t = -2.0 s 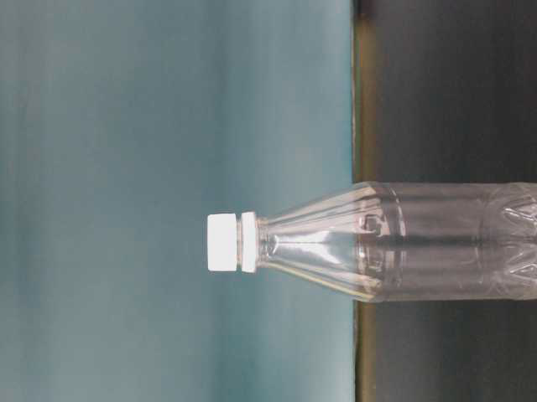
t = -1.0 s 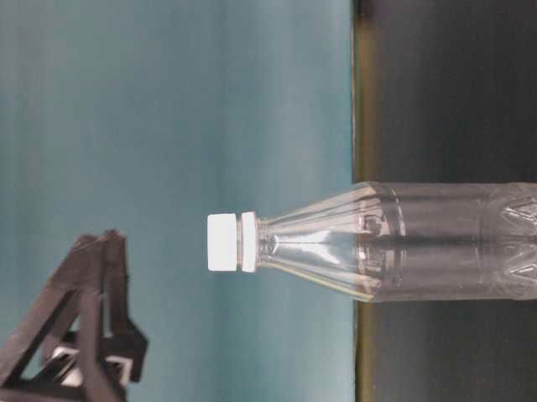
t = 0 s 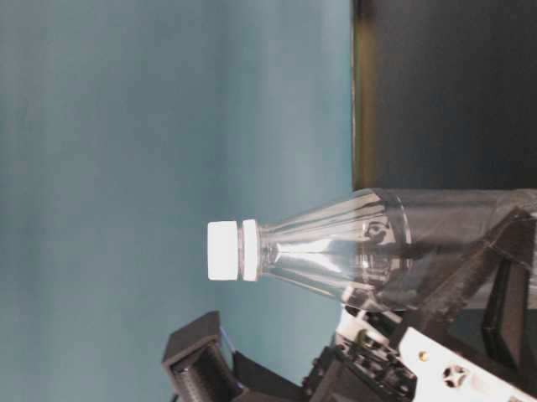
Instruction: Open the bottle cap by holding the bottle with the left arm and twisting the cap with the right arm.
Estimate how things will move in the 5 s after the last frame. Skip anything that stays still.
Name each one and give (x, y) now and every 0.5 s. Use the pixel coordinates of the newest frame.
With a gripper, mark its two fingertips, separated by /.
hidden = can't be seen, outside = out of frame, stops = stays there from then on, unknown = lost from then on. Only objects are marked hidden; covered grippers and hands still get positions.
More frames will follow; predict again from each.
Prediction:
left gripper: outside outside (111, 2)/(106, 3) (127, 128)/(121, 137) (141, 190)/(106, 220) (190, 199)/(162, 270) (225, 204)/(207, 281) (236, 215)/(227, 267) (233, 234)/(230, 259) (231, 252)/(233, 236) (229, 257)/(238, 227)

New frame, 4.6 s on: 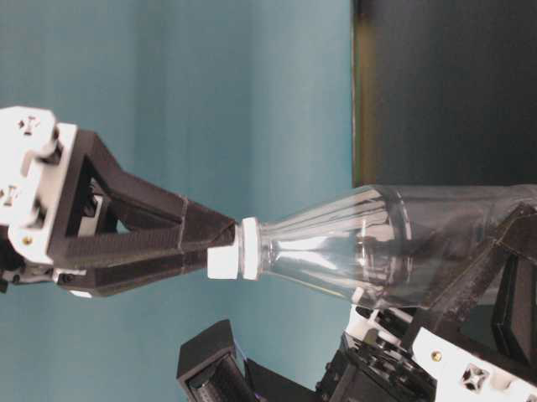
white bottle cap: (222, 250) (223, 248) (223, 246) (223, 244) (222, 241) (222, 239) (222, 239) (222, 238) (222, 239) (221, 241) (221, 244)
left gripper: (230, 256)/(234, 230) (229, 258)/(239, 226) (224, 250)/(236, 220) (205, 206)/(201, 212) (189, 176)/(172, 218) (185, 195)/(162, 280) (222, 193)/(211, 268) (237, 211)/(231, 253) (235, 227)/(233, 239) (231, 243)/(235, 226) (228, 253)/(238, 220)
right gripper: (529, 205)/(472, 219) (530, 204)/(472, 219) (530, 203)/(471, 218) (528, 200)/(470, 216) (527, 197)/(468, 213) stops

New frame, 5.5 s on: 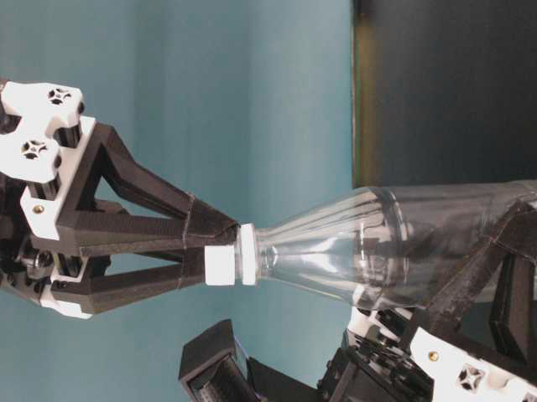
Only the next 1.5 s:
left gripper: (225, 265)/(238, 230) (227, 266)/(248, 230) (158, 213)/(157, 186) (139, 111)/(132, 80)
right gripper: (524, 203)/(467, 219) (524, 201)/(467, 217) (524, 202)/(467, 218) (535, 209)/(482, 226)

